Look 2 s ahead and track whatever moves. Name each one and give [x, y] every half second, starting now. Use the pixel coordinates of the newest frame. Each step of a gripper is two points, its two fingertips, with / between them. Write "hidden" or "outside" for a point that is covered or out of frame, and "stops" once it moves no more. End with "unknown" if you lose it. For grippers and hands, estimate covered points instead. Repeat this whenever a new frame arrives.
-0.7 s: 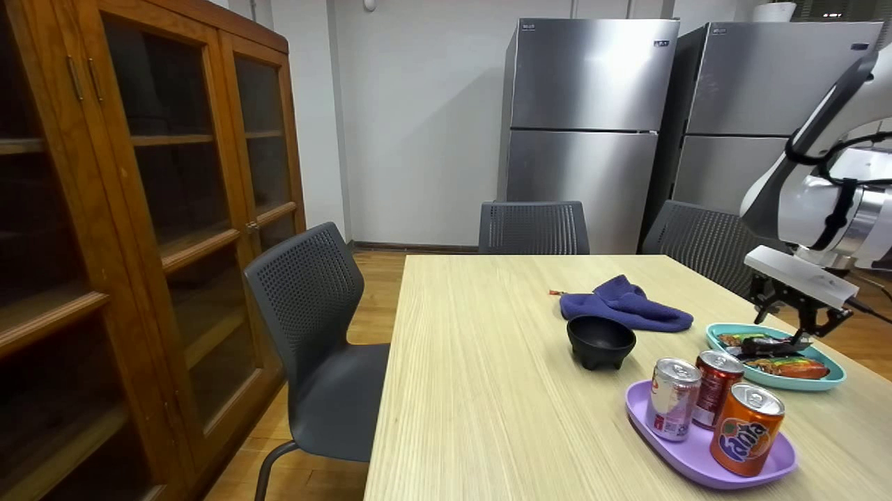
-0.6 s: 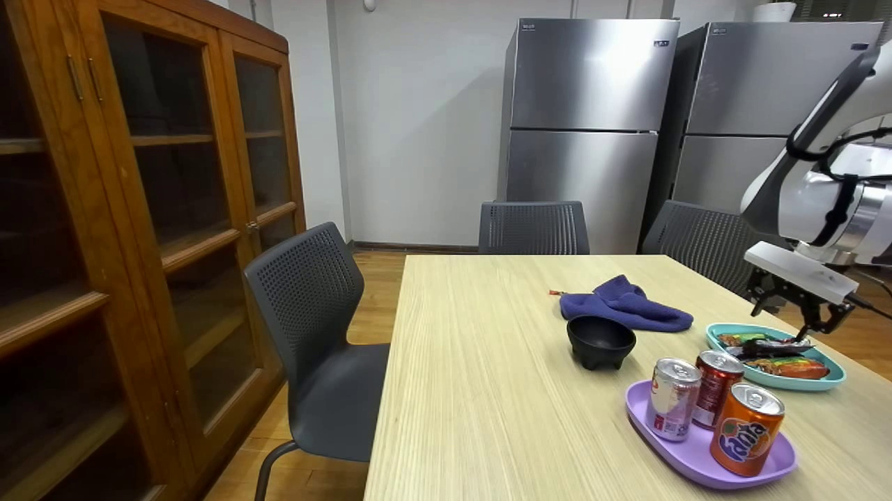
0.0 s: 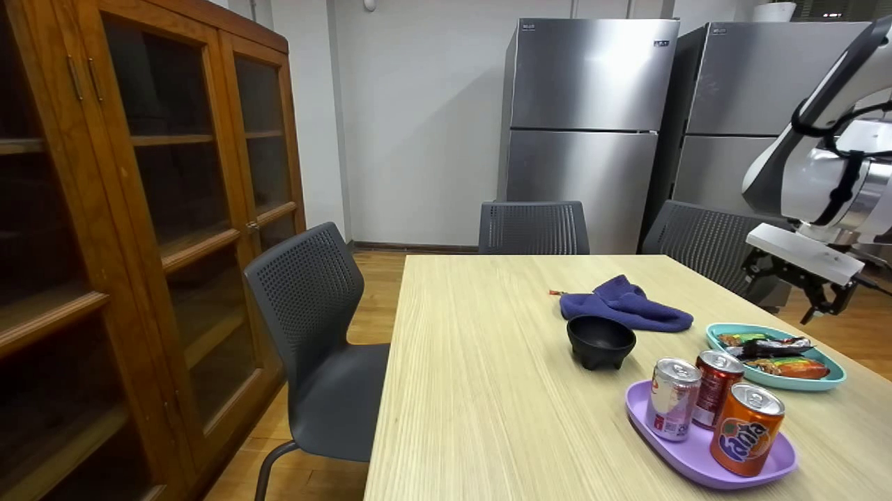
gripper: [805, 321]/[752, 296] [814, 312]/[754, 291] [839, 304]/[771, 287] [856, 305]/[784, 292] [891, 339]/[814, 331]

